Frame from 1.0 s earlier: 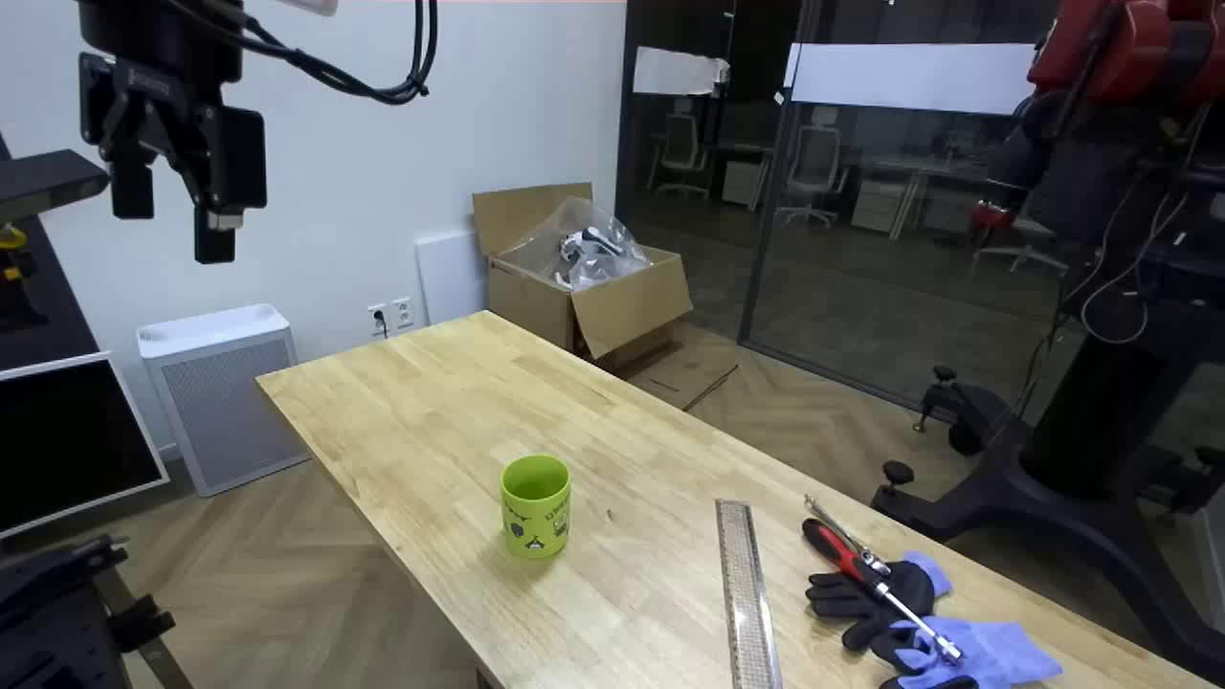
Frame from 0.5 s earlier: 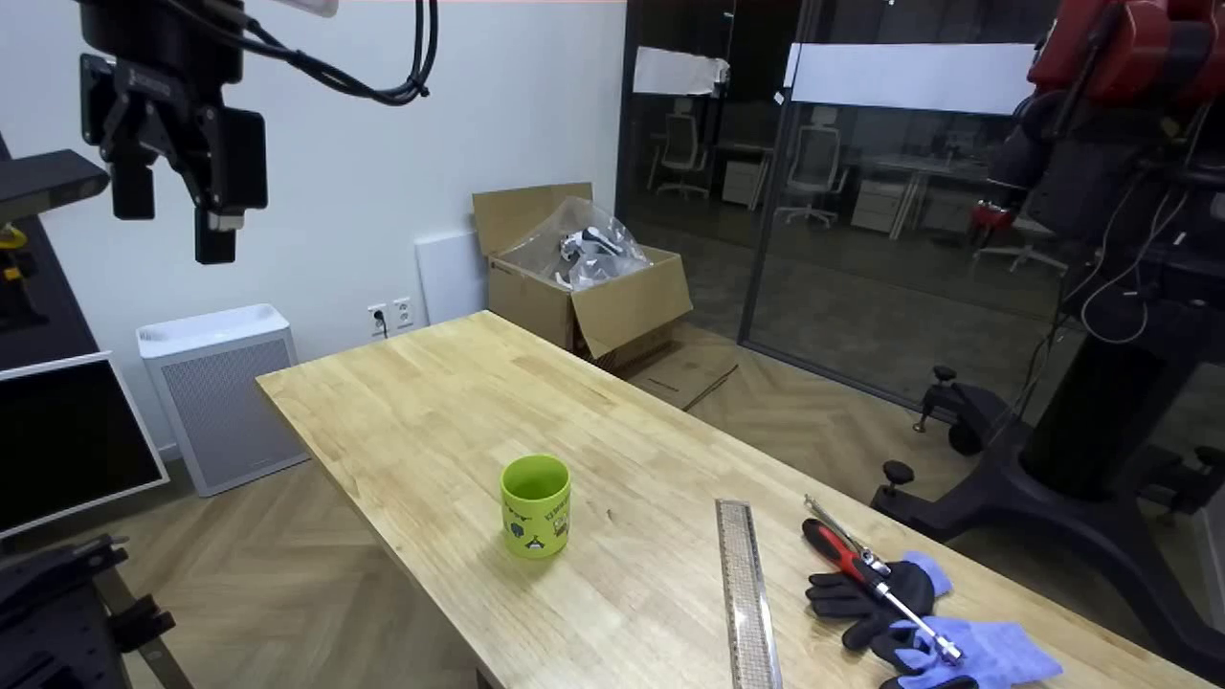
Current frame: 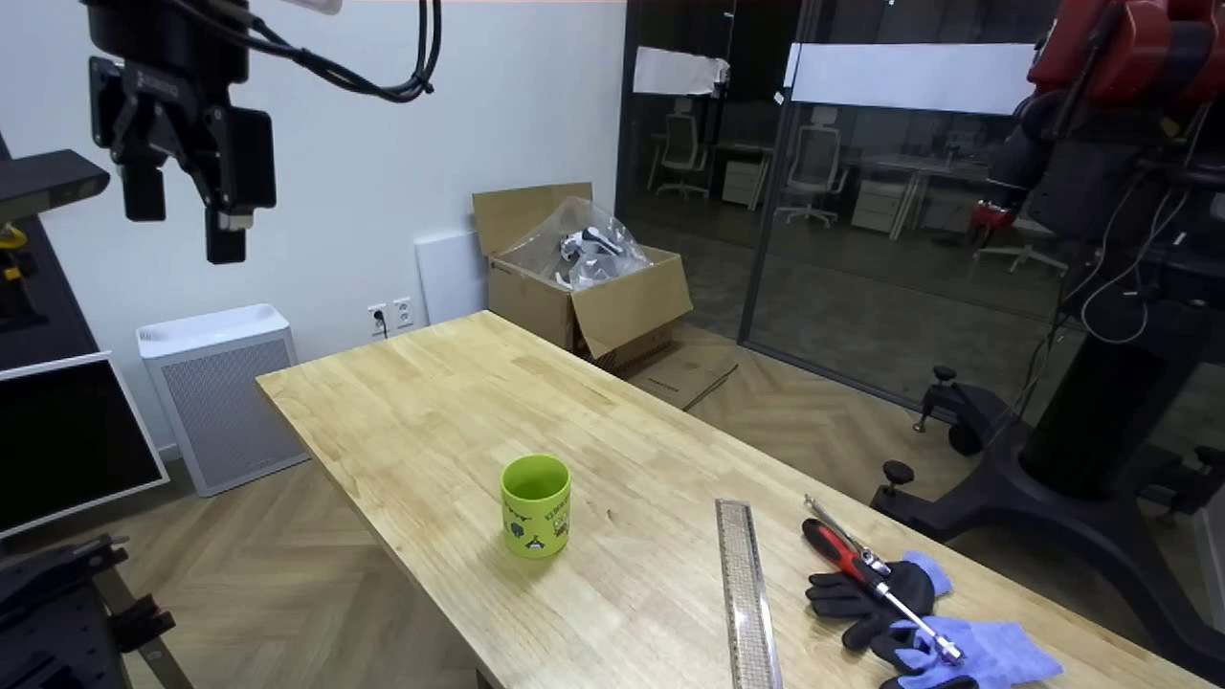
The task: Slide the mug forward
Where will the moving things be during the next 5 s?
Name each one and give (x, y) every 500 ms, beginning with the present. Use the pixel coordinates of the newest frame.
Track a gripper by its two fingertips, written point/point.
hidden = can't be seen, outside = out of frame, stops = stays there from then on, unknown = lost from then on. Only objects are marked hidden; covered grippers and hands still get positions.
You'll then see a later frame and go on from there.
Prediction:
gripper: (228, 256)/(153, 217) (396, 297)/(335, 268) (490, 407)/(435, 360) (499, 428)/(444, 378) (556, 469)/(494, 417) (608, 494)/(545, 446) (594, 482)/(536, 443) (592, 507)/(533, 472) (590, 519)/(532, 486) (607, 515)/(550, 485) (593, 510)/(563, 494)

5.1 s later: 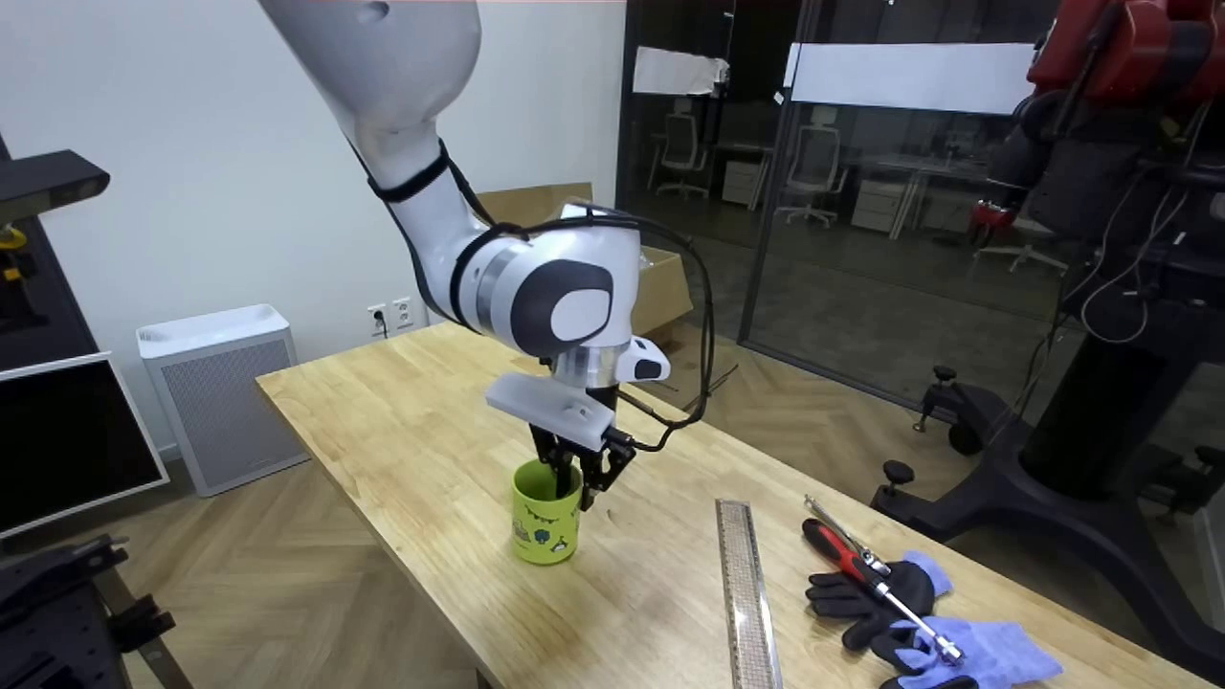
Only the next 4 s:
green printed mug: (545, 513) (526, 484) (524, 484) (554, 485) (580, 483) (584, 458) (587, 433) stops
gripper: (586, 505)/(563, 494) (558, 489)/(552, 487) (557, 490)/(551, 487) (557, 490)/(551, 488) (619, 487)/(613, 484) (634, 454)/(629, 451) (613, 433)/(608, 431) (615, 433)/(591, 421) (629, 426)/(584, 407)

